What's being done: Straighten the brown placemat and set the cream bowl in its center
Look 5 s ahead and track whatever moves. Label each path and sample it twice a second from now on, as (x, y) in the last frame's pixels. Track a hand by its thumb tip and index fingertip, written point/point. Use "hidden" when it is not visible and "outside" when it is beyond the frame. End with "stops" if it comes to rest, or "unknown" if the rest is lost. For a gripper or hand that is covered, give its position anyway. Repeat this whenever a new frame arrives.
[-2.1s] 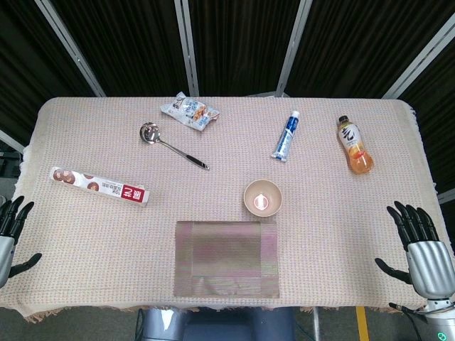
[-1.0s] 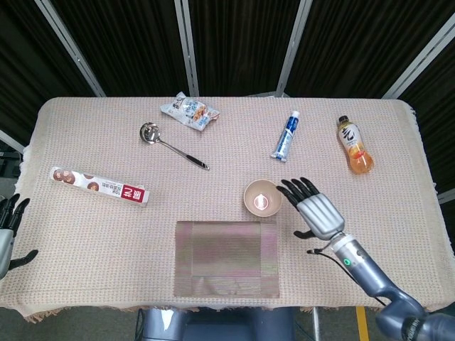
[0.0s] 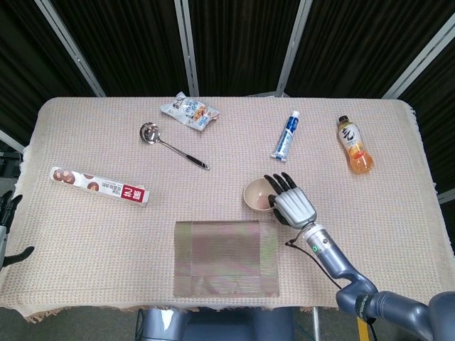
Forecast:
cream bowl: (262, 195) (309, 183) (342, 191) (350, 203) stops
left robot hand: (33, 248)/(21, 195) (37, 249)/(26, 197) (47, 248)/(39, 196) (73, 247)/(75, 199) (135, 261)/(158, 229) (167, 284)/(189, 269) (169, 287)/(184, 277) (169, 293)/(182, 285) (172, 294)/(185, 286) (175, 294)/(187, 286) (177, 294)/(189, 285)
right robot hand: (274, 211)/(270, 198) (321, 199)/(318, 188) (350, 211)/(349, 185) (361, 231)/(365, 182) (379, 243)/(392, 192) (384, 251)/(398, 199) stops

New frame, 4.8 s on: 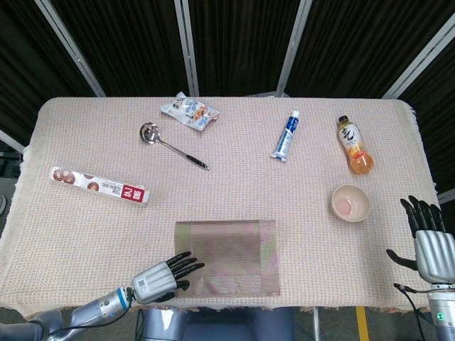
brown placemat: (226, 259) (227, 258) (228, 257) (229, 257) (229, 256) (229, 256) (230, 255) (231, 255) (230, 254) (227, 250) (215, 217)
left robot hand: (176, 294)/(188, 286) (178, 294)/(190, 285) (181, 292)/(192, 284) (182, 292)/(193, 284) (180, 288)/(192, 280) (183, 289)/(194, 281) (184, 287)/(195, 279) (187, 284)/(195, 279) (189, 277)/(194, 274) (191, 213)/(196, 206) (161, 163)/(163, 153)

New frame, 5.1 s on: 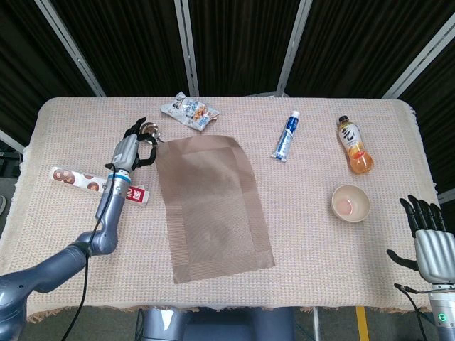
brown placemat: (213, 209) (215, 210) (215, 210) (215, 210) (215, 210) (215, 210) (213, 209) (213, 207) (212, 205) (210, 202) (209, 199)
left robot hand: (153, 153)/(155, 143) (130, 159)/(115, 111) (87, 187)/(78, 137) (60, 229)/(53, 176) (64, 230)/(57, 177) (66, 231)/(60, 178) (67, 232)/(62, 178) stops
right robot hand: (387, 251)/(400, 198) (380, 255)/(390, 203) (338, 263)/(328, 214) (299, 267)/(272, 229) (278, 267)/(248, 235) (271, 269)/(240, 239) (268, 267)/(237, 237) (264, 264)/(236, 235) (264, 260)/(238, 231) (264, 251)/(240, 221) (263, 240)/(242, 212)

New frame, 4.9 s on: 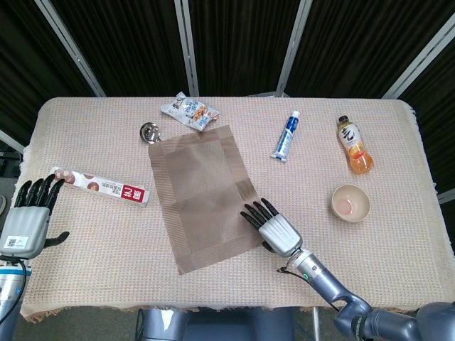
brown placemat: (209, 200) (208, 196) (205, 194) (204, 194) (215, 200) (235, 205) (246, 201) (246, 195) stops
left robot hand: (69, 233)/(64, 180) (69, 233)/(65, 180) (70, 233)/(65, 180) (70, 233)/(66, 180) (70, 234)/(67, 180) (72, 234)/(69, 181) (72, 234)/(68, 181) (72, 235)/(70, 182) (90, 230)/(96, 180) (127, 219)/(143, 184) (155, 215)/(173, 191)
right robot hand: (262, 243)/(241, 213) (262, 231)/(243, 210) (259, 225)/(244, 211) (259, 222)/(253, 214) (266, 227)/(261, 221) (287, 210)/(283, 203) (294, 185)/(289, 177) (307, 161)/(293, 136) (344, 180)/(338, 137) (369, 231)/(381, 179) (372, 248)/(387, 196)

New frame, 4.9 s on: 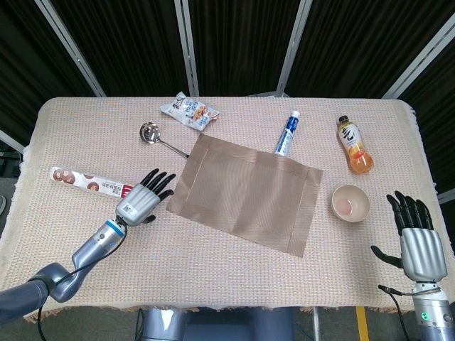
brown placemat: (246, 195) (246, 195) (247, 195) (248, 195) (249, 196) (248, 198) (243, 204) (234, 217) (224, 231) (215, 239) (210, 242)
left robot hand: (154, 217)/(173, 192) (156, 209)/(174, 186) (165, 206)/(183, 185) (171, 203)/(184, 187) (173, 202)/(182, 193) (173, 207)/(180, 200) (171, 224)/(177, 218) (167, 253)/(174, 247) (157, 273)/(164, 267) (145, 274)/(152, 268) (136, 269)/(144, 263)

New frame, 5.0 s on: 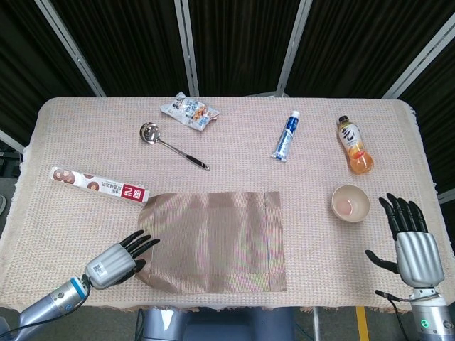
cream bowl: (350, 203) (350, 203) (350, 203) (350, 203) (350, 202) (350, 199) (343, 196) (304, 198) (230, 220) (208, 230) (210, 238)
long white and red box: (100, 186) (100, 186) (100, 186) (100, 186) (100, 186) (82, 174) (70, 163) (80, 158) stops
left robot hand: (136, 269)/(144, 263) (122, 271)/(148, 232) (92, 223)/(106, 178) (95, 208)/(105, 166) (98, 208)/(111, 176) (84, 190)/(92, 163) (73, 175)/(75, 149) (69, 178)/(68, 131) (51, 192)/(48, 141) (46, 201)/(45, 150) (49, 204)/(46, 152)
right robot hand: (366, 251)/(380, 198) (367, 251)/(380, 198) (361, 251)/(367, 200) (361, 244)/(357, 197) (355, 237)/(350, 195) (352, 226)/(351, 201) (344, 218)/(346, 206) (312, 220)/(310, 208) (243, 232)/(234, 220) (219, 239)/(210, 227) (232, 247)/(203, 216)

